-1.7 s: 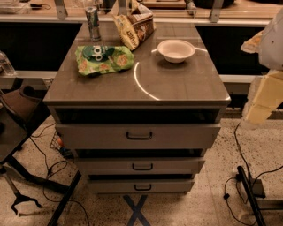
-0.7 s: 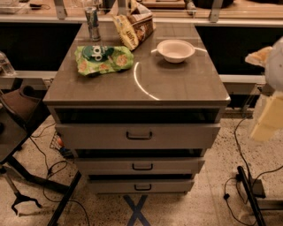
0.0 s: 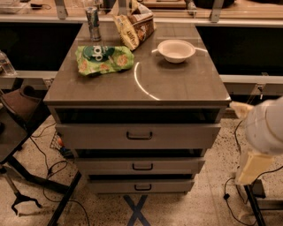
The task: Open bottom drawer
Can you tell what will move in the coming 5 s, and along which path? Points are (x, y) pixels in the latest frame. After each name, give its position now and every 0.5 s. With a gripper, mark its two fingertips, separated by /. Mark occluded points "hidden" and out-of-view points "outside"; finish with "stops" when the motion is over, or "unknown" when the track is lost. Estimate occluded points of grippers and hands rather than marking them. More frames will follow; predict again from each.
robot gripper with yellow fingers: (231, 105)/(241, 182) (213, 131)/(227, 202) (208, 147)/(222, 213) (210, 157)/(222, 219) (211, 167)/(222, 224) (224, 181)/(235, 224) (221, 187)/(231, 224) (215, 189)/(226, 224) (209, 188)/(220, 224) (196, 189)/(206, 224) (181, 193)/(189, 224)

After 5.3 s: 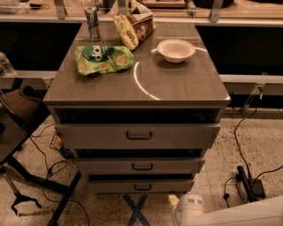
robot gripper with yellow fingers: (170, 196)/(178, 224) (165, 195)/(173, 224) (156, 193)/(163, 224) (150, 192)/(157, 224) (147, 190)/(153, 224) (142, 189)/(150, 224) (139, 188)/(147, 224) (141, 187)/(149, 223) (144, 187)/(153, 222) stops

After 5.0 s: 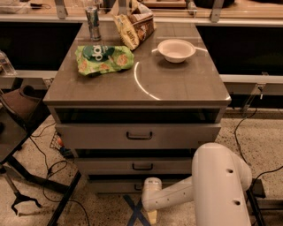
grey drawer with black handle: (141, 185) (141, 185) (141, 186) (141, 188) (141, 190) (141, 193) (141, 192) (141, 194) stops
robot gripper with yellow fingers: (145, 187)/(153, 223) (144, 187)/(150, 221) (143, 190)/(147, 209) (144, 195)/(145, 200) (144, 200)/(146, 205) (145, 204)/(147, 209) (145, 204)/(147, 209) (146, 207)/(148, 212) (147, 211)/(149, 216) stops

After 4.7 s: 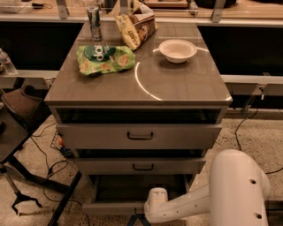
robot gripper with yellow fingers: (148, 211)/(149, 216) (148, 211)/(149, 216) (148, 211)/(150, 216) (149, 211)/(150, 216) (151, 210)/(153, 215) (155, 206)/(157, 210) (159, 199)/(160, 203) (161, 193)/(163, 198) (163, 191)/(164, 196) (172, 187)/(173, 192) (177, 188)/(178, 192)

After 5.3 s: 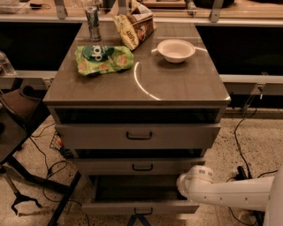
grey drawer with black handle: (141, 196) (141, 196) (141, 196) (141, 196) (141, 196) (141, 200) (141, 203) (141, 207) (141, 210) stops
robot gripper with yellow fingers: (179, 189)/(180, 193) (179, 191)/(180, 196) (176, 192)/(178, 196) (173, 194)/(174, 198) (170, 196)/(172, 200) (168, 204)/(170, 208) (169, 214)/(170, 218) (172, 222)/(174, 224) (173, 224)/(174, 224) stops

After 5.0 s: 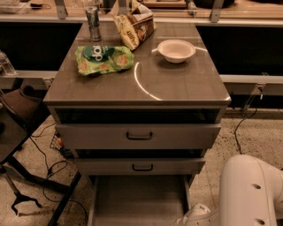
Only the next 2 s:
robot gripper with yellow fingers: (172, 224)/(173, 224) (171, 224)/(172, 224) (168, 224)/(169, 224) (164, 224)/(166, 224) (161, 224)/(163, 224)

